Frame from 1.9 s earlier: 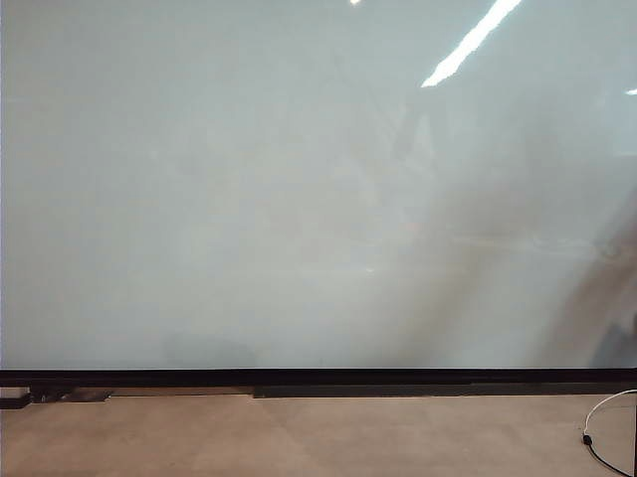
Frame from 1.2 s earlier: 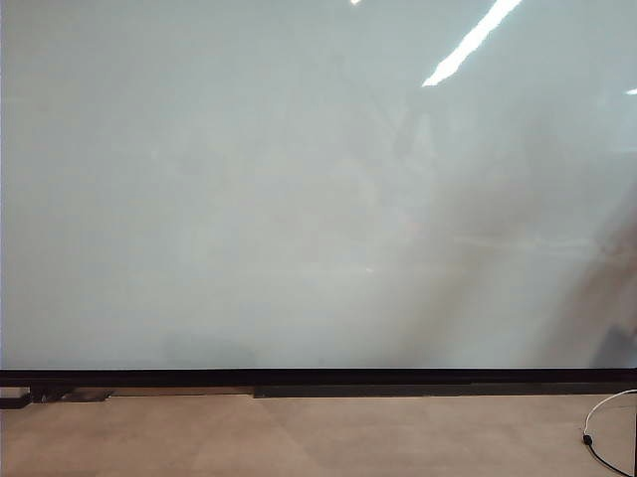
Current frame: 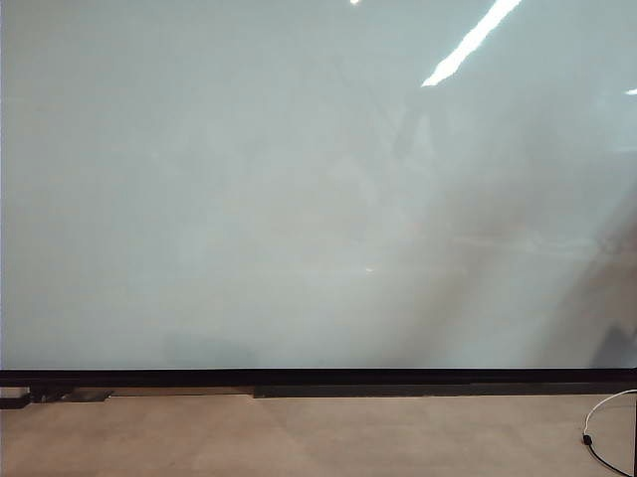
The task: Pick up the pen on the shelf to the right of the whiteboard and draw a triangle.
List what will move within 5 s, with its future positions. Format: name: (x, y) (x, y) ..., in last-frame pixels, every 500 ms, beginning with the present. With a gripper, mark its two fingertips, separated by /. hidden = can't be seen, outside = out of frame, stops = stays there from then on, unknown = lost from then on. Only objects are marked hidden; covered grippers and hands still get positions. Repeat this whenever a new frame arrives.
white marker pen: hidden hidden hidden hidden hidden hidden (378, 1) hidden (369, 5) (368, 31) (338, 79)
robot's right gripper: outside outside outside outside outside outside outside outside outside (385, 16)/(391, 17) (369, 51)/(374, 52)

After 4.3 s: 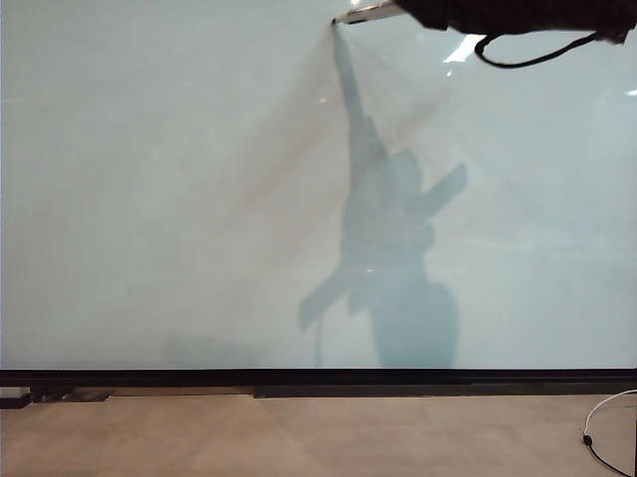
white marker pen: (380, 11) (350, 59) (320, 107) (292, 150) (267, 172) (267, 175) (268, 174) (301, 176) (332, 174) (380, 177) (464, 182)
robot's right gripper: outside (377, 34)/(383, 35) (350, 85)/(355, 86) (309, 147)/(314, 148) (287, 170)/(293, 171) (288, 173)/(293, 173) (290, 171)/(295, 171) (322, 172)/(327, 173) (356, 170)/(361, 170) (402, 175)/(407, 175) (495, 180)/(500, 180)

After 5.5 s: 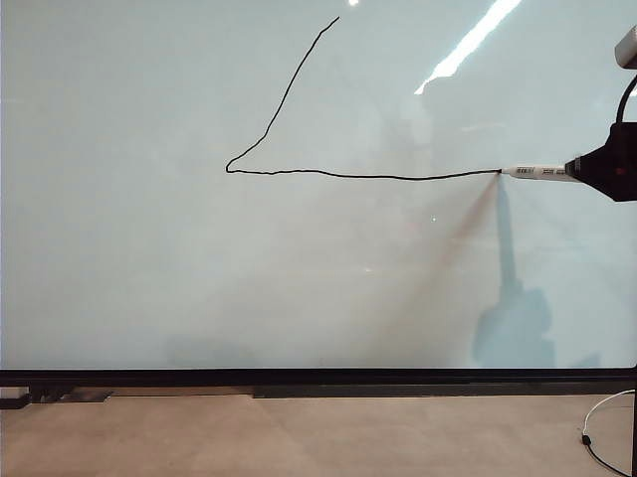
white marker pen: (545, 173) (545, 118) (430, 46) (392, 11) (389, 12) (392, 19) (403, 35) (417, 51) (439, 75) (459, 92) (489, 121)
robot's right gripper: (572, 170)/(579, 169) (575, 124)/(582, 124) (444, 33)/(449, 33) (410, 2)/(415, 3) (405, 6)/(410, 6) (409, 23)/(414, 23) (426, 32)/(431, 32) (437, 51)/(442, 51) (459, 73)/(465, 73) (479, 95)/(485, 94) (510, 119)/(516, 119)

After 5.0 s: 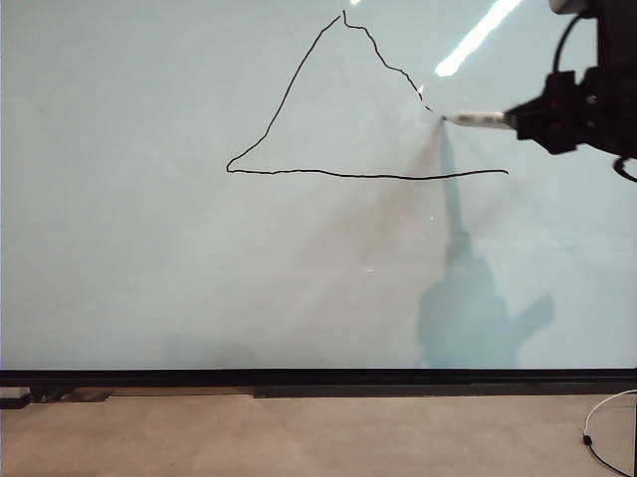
white marker pen: (488, 120) (513, 132) (530, 146) (544, 165) (566, 184) (595, 161) (626, 123) (628, 112) (630, 132) (628, 139) (630, 145)
robot's right gripper: (508, 118)/(514, 117) (537, 129)/(543, 128) (548, 142)/(554, 141) (554, 162)/(560, 162) (591, 180)/(597, 179) (621, 176)/(627, 175) outside outside outside outside outside

